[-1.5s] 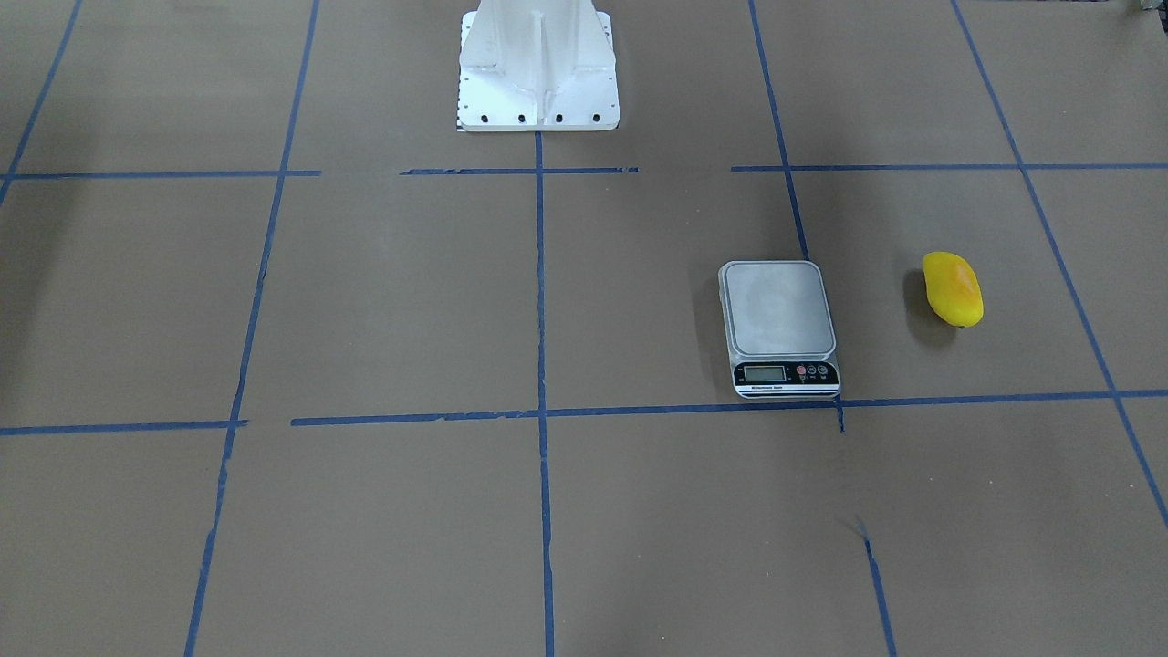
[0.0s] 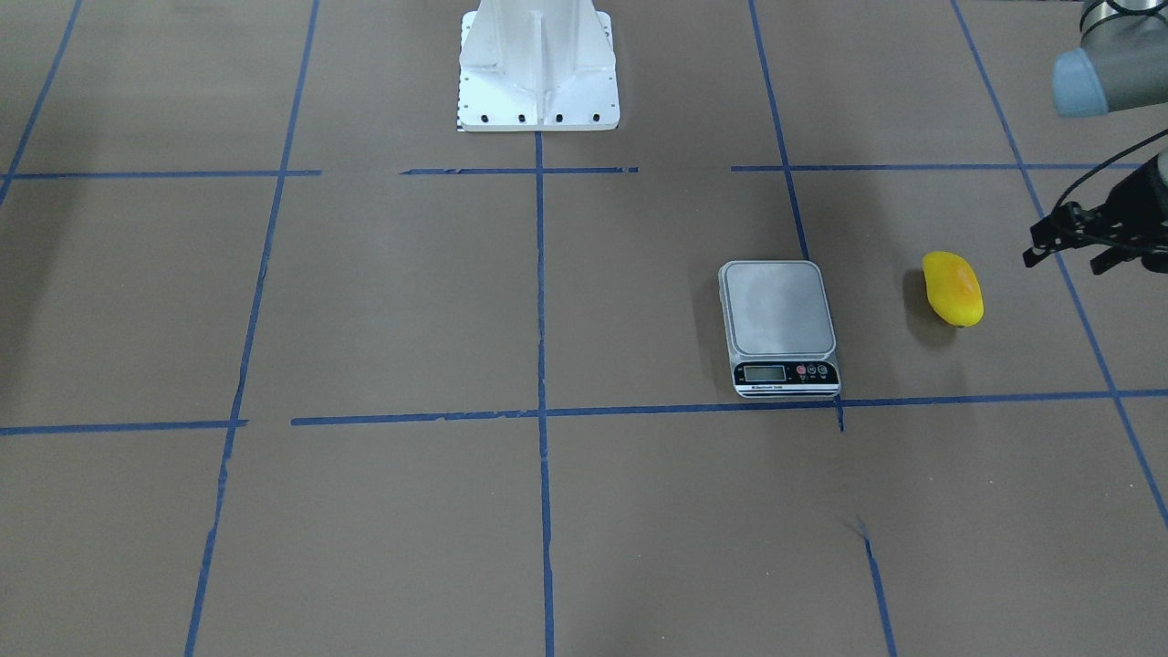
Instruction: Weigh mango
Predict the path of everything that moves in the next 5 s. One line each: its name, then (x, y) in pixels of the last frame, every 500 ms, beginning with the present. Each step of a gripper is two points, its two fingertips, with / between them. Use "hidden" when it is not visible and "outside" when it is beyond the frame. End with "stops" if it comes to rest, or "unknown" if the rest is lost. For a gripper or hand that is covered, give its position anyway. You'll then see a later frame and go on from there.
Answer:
yellow mango: (953, 288) (951, 288) (949, 287) (942, 287) (886, 294) (830, 301) (785, 306) stops
robot's left gripper: (1093, 267)/(1030, 260) (1002, 273)/(945, 267) (977, 292)/(923, 287) (970, 294)/(929, 291) (943, 286)/(905, 282) (846, 315)/(809, 315) (804, 315)/(766, 315) (842, 313)/(784, 313) (1061, 300)/(992, 288) outside outside

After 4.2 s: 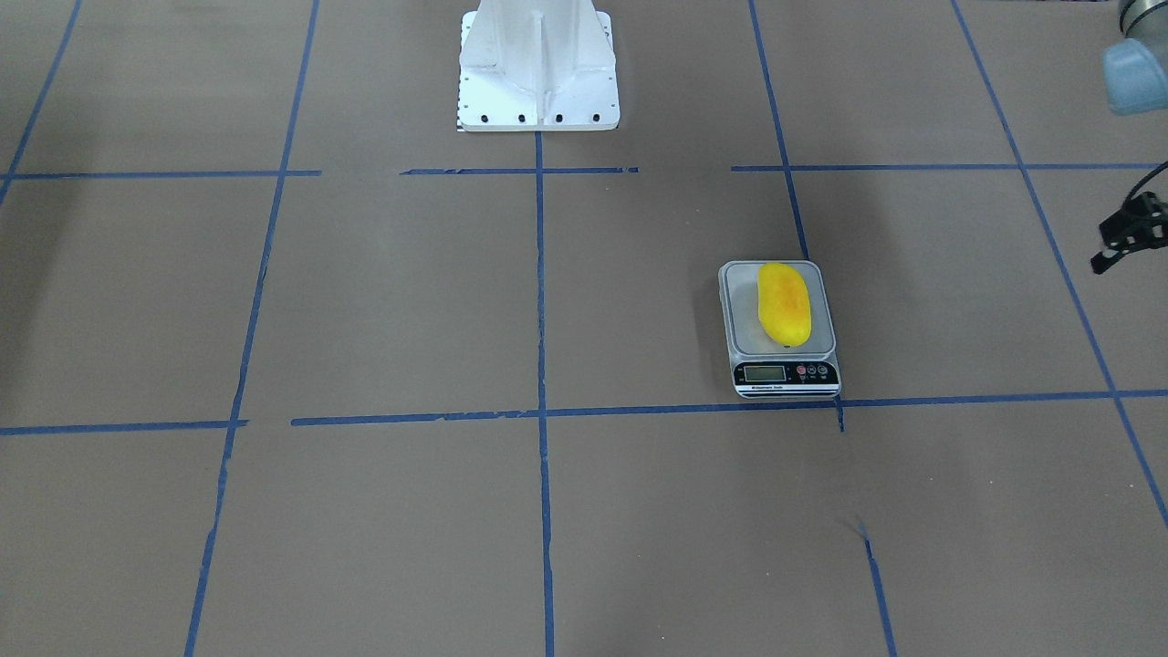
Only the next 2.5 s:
robot's left gripper: outside/(1096, 268) outside outside stops

